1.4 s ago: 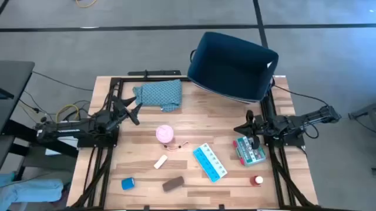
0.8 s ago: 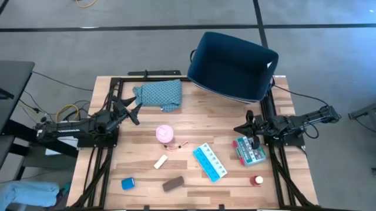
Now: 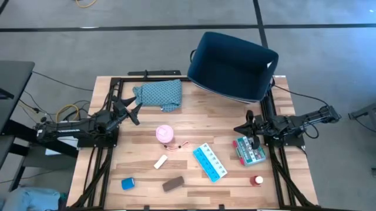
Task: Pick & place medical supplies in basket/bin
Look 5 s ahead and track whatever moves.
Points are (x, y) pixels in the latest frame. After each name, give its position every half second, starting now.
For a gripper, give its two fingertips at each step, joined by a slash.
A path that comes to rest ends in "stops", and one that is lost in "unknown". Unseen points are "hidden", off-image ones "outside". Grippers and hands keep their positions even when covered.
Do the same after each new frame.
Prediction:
robot's left gripper: (137, 98)/(143, 103) (137, 98)/(143, 103) (137, 98)/(143, 103) (137, 98)/(143, 103) (137, 97)/(143, 103) (146, 109)/(148, 115) (148, 114)/(149, 120) (145, 107)/(147, 111) (146, 109)/(148, 113) (148, 112)/(149, 118) (146, 110)/(147, 117)
robot's right gripper: (233, 129)/(233, 129) (233, 130)/(233, 130) (233, 129)/(233, 129) (233, 129)/(233, 129) (233, 129)/(233, 129) (233, 129)/(233, 129) (233, 129)/(233, 129) (240, 110)/(240, 110) (248, 102)/(248, 102) (253, 115)/(253, 115) (249, 120)/(249, 120)

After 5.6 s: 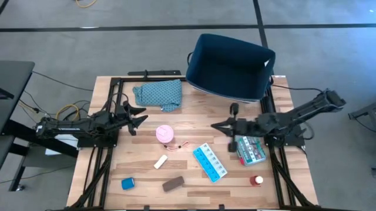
clear bottle with pink lid and strap: (166, 136) (166, 136) (166, 136) (166, 136) (166, 136) (166, 136) (166, 136) (167, 136) (173, 137) (200, 126) (227, 96)
robot's right gripper: (210, 125)/(210, 125) (190, 138)/(190, 134) (182, 148)/(181, 141) (180, 147)/(180, 141) (182, 149)/(182, 149) (186, 152)/(186, 144) (189, 152)/(189, 150) (189, 142)/(189, 142) (199, 135)/(199, 135) (209, 109)/(209, 109) (246, 56)/(246, 56)

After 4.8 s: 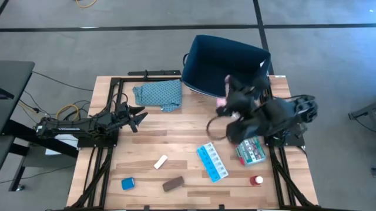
clear bottle with pink lid and strap: (224, 104) (231, 85) (222, 84) (213, 87) stops
white gauze roll: (160, 162) (160, 162) (160, 162) (160, 162) (160, 162) (160, 162) (160, 162) (160, 162) (160, 162) (167, 156) (183, 140)
robot's left gripper: (145, 108)/(148, 113) (144, 105)/(147, 110) (144, 106)/(147, 111) (145, 108)/(148, 112) (149, 122)/(147, 129) (147, 120)/(145, 129) (161, 142)/(161, 150) (157, 154)/(160, 161) (161, 158)/(164, 165) (158, 157)/(161, 164) (176, 152)/(176, 153)
robot's right gripper: (231, 76)/(231, 76) (244, 54)/(244, 54) (230, 68)/(231, 67) (224, 77)/(226, 73) (222, 91)/(223, 86) (231, 94)/(233, 89) (231, 93)/(233, 88) (230, 94)/(233, 89) (230, 94)/(233, 89) (230, 95)/(233, 90) (226, 98)/(229, 93)

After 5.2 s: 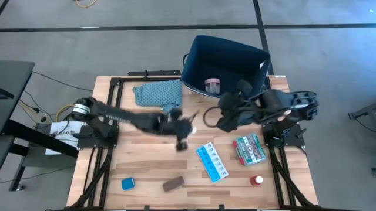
white gauze roll: (190, 134) (197, 90) (204, 65) (201, 78) (200, 83) stops
blue bandage roll: (128, 183) (128, 183) (128, 183) (128, 183) (128, 183) (128, 183) hidden (128, 183) (128, 183) hidden (156, 149)
robot's left gripper: (191, 130)/(191, 131) (205, 64)/(205, 66) (205, 60)/(207, 64) (208, 51)/(211, 57) (177, 84)/(178, 90) (149, 134)/(150, 140) (130, 174)/(131, 179) (129, 179)/(131, 186) (125, 174)/(125, 184) (125, 166)/(127, 173) (159, 144)/(162, 149)
robot's right gripper: (219, 105)/(221, 100) (222, 113)/(224, 108) (223, 112)/(225, 107) (223, 112)/(225, 107) (226, 119)/(228, 114) (232, 133)/(233, 128) (230, 139)/(232, 134) (227, 135)/(229, 130) (225, 132)/(227, 128) (224, 128)/(226, 124) (223, 126)/(225, 122)

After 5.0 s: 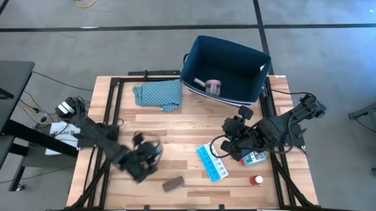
blue bandage roll: (154, 154) (182, 91) (197, 73) (204, 73) hidden (200, 87) stops
brown bandage roll: (173, 184) (173, 184) (173, 184) (173, 184) (173, 184) (173, 184) (173, 184) (173, 184) (173, 184) (173, 184) (184, 166)
robot's left gripper: (157, 148)/(159, 153) (195, 84)/(197, 89) (203, 70)/(205, 75) (206, 66)/(210, 73) (206, 64)/(210, 72) (183, 108)/(183, 116) (160, 170)/(158, 179) (168, 180)/(169, 188) (171, 181)/(172, 190) (171, 180)/(172, 189) (178, 174)/(179, 177)
robot's right gripper: (223, 126)/(225, 122) (229, 126)/(231, 121) (232, 129)/(234, 125) (232, 130)/(235, 126) (234, 135)/(236, 131) (219, 161)/(220, 155) (222, 169)/(223, 159) (225, 176)/(227, 166) (229, 180)/(230, 170) stops

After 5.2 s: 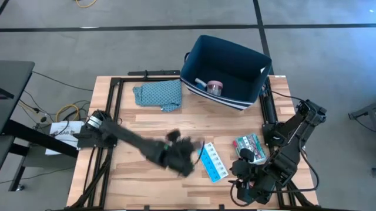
brown bandage roll: (193, 149) (212, 86) (212, 68) (212, 72) (213, 76) hidden hidden hidden hidden hidden hidden
robot's left gripper: (190, 147)/(192, 151) (212, 73)/(215, 76) (209, 69)/(212, 73) (212, 68)/(215, 73) (217, 63)/(220, 69) (222, 87)/(223, 94) (226, 109)/(226, 117) (225, 105)/(224, 114) stops
robot's right gripper: (229, 181)/(230, 171) (230, 182)/(230, 171) (232, 179)/(232, 168) (231, 179)/(231, 168) (234, 182)/(235, 172) (256, 177)/(263, 171) (258, 185)/(266, 180) (256, 182)/(264, 177) stops

